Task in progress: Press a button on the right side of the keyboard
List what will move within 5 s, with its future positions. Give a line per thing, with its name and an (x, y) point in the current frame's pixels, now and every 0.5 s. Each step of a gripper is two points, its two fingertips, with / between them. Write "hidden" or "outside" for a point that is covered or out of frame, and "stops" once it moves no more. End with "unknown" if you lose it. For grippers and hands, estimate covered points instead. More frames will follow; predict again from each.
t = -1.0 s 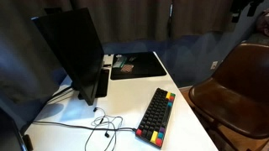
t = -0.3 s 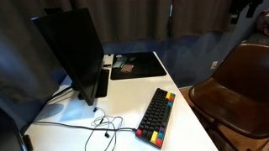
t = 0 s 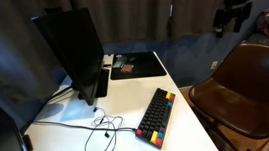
gripper: (236, 32)/(220, 37) (202, 55)/(183, 55) (194, 68)/(175, 66) (193, 71)/(174, 69) (179, 79)/(170, 78) (169, 84)/(169, 84) (165, 86)/(165, 86) (165, 86)/(164, 86) (164, 88)/(164, 88) stops

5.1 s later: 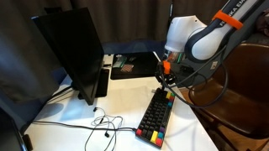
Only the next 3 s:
gripper: (163, 89)/(163, 88) (163, 89)/(163, 89) (163, 89)/(163, 89) (162, 87)/(162, 87) (162, 80)/(157, 79) (172, 69)/(157, 70) (185, 53)/(170, 56)

